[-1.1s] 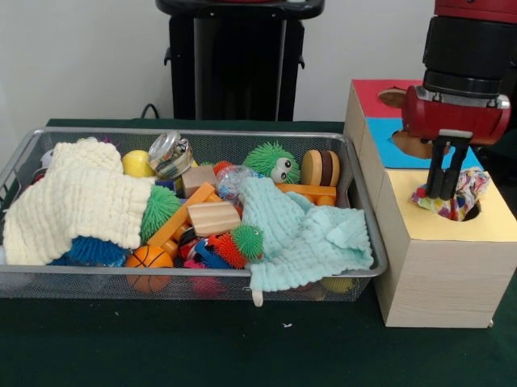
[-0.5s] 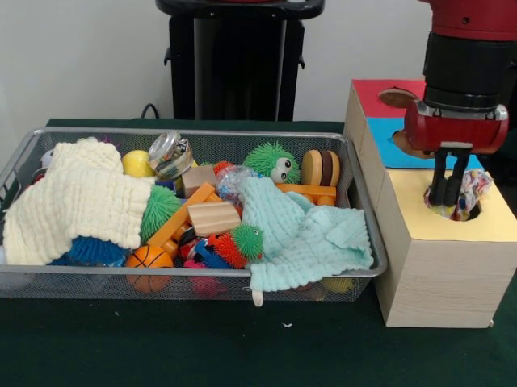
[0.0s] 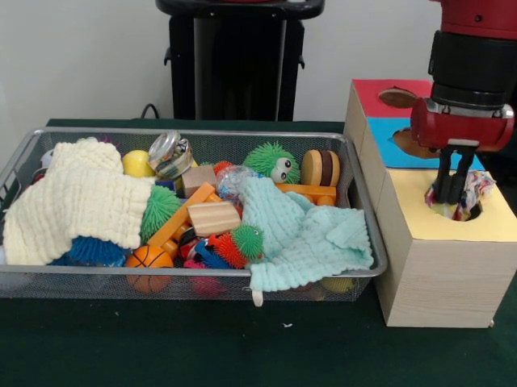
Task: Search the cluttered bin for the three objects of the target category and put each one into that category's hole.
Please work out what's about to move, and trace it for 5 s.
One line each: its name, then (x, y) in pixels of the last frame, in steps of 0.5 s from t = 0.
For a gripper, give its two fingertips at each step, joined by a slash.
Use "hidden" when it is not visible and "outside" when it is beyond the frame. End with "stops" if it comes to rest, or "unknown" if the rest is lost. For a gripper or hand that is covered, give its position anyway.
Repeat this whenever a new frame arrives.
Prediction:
multicolored patterned cloth: (460, 197) (462, 198) (459, 212) hidden hidden (460, 210) stops
gripper: (442, 200)/(442, 200) (437, 212)/(437, 212) (435, 244)/(435, 244) (434, 259)/(434, 259) (434, 246)/(434, 246) (455, 213)/(455, 213) (456, 184)/(456, 184) (375, 183)/(375, 183) (246, 198)/(246, 198) (212, 204)/(212, 204) (263, 202)/(263, 202)

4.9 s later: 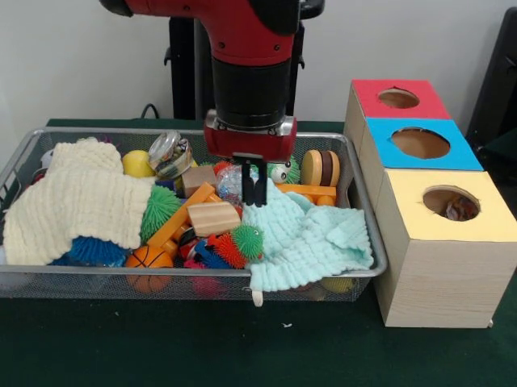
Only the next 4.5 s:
mint green towel: (302, 237) (302, 237) (302, 237) (302, 237) (304, 239) (305, 247) (300, 249) (291, 239) (240, 170) (206, 83)
multicolored spiky caterpillar toy: (222, 255) (222, 255) (222, 255) (222, 255) (222, 256) (219, 259) (216, 260) (212, 252) (225, 262) (228, 264)
gripper: (251, 203)/(251, 203) (290, 201)/(266, 199) (297, 200)/(267, 198) (306, 218)/(277, 217) (305, 240)/(275, 239) (299, 281)/(269, 280) (292, 281)/(288, 281) (272, 243)/(272, 243) (229, 140)/(228, 140) (201, 51)/(200, 51)

